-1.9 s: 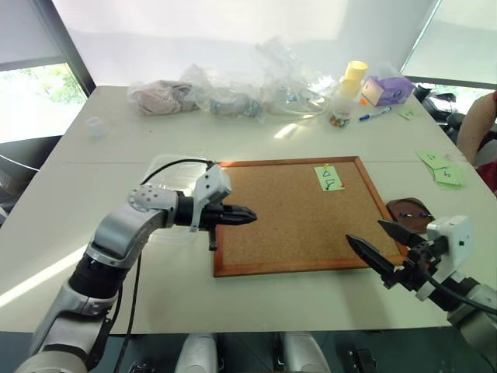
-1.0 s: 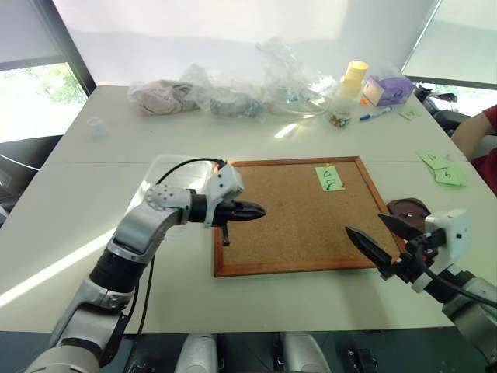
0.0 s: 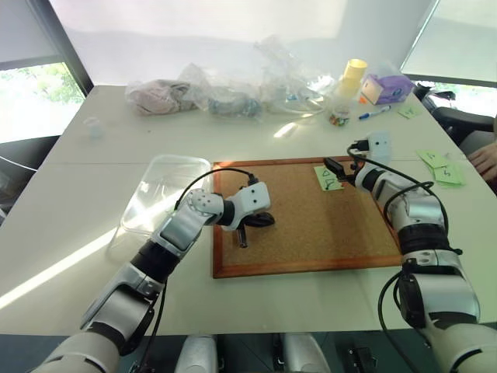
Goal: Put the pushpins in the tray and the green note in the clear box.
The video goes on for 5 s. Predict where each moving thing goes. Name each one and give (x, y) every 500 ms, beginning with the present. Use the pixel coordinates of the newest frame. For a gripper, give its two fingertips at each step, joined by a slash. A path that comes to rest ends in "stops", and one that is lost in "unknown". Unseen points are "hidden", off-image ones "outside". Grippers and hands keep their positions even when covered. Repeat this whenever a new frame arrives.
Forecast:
right gripper: (324, 159)/(351, 151) (315, 162)/(335, 154) (322, 161)/(326, 159) (337, 150)/(341, 149) (352, 139)/(356, 138) (414, 191)/(418, 190) (413, 207)/(417, 205) (408, 197)/(433, 198) (353, 185)/(381, 184) (337, 184)/(358, 182) (341, 183)/(348, 183)

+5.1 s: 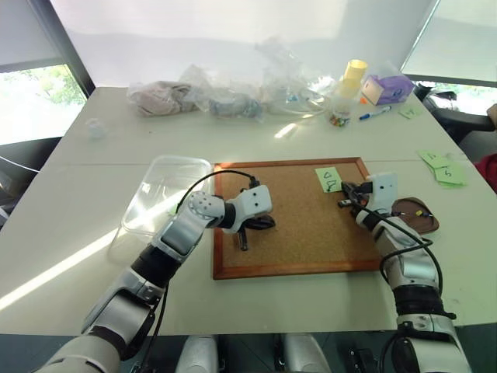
green note with drawn shapes: (329, 180) (328, 181) (328, 181) (328, 181) (328, 181) (328, 181) (328, 181) (328, 181) (330, 182) (344, 171) (349, 144)
left gripper: (276, 223)/(275, 225) (274, 225)/(273, 226) (274, 225)/(273, 226) (274, 225)/(273, 226) (274, 225)/(274, 226) (275, 225)/(274, 226) (274, 225)/(273, 226) (274, 225)/(273, 226) (275, 225)/(274, 227) (276, 219)/(275, 220) (314, 145)/(308, 150)
right gripper: (342, 183)/(346, 183) (375, 182)/(379, 181) (400, 197)/(404, 196) (410, 204)/(419, 204) (391, 197)/(418, 199) (329, 185)/(361, 180) (315, 189)/(342, 183) (325, 187)/(329, 186) (328, 187)/(332, 186) (340, 175)/(344, 174) (346, 153)/(350, 152)

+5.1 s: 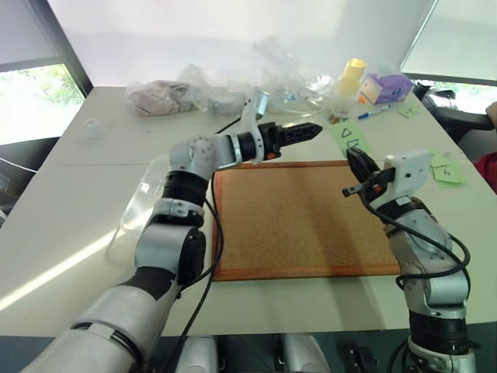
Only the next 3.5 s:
green note with drawn shapes: (349, 138) (343, 137) (333, 145) (318, 163) (310, 184) (307, 198) (308, 200) (301, 189)
left gripper: (323, 127)/(316, 133) (349, 124)/(337, 134) (337, 137)/(333, 140) (324, 155)/(322, 157) (318, 178)/(316, 179) (316, 192)/(314, 194) (317, 194)/(315, 196) (310, 183)/(308, 184)
right gripper: (347, 148)/(351, 148) (338, 147)/(342, 146) (346, 146)/(349, 152) (363, 152)/(365, 164) (394, 184)/(397, 187) (406, 201)/(421, 202) (398, 203)/(431, 206) (390, 186)/(429, 186)

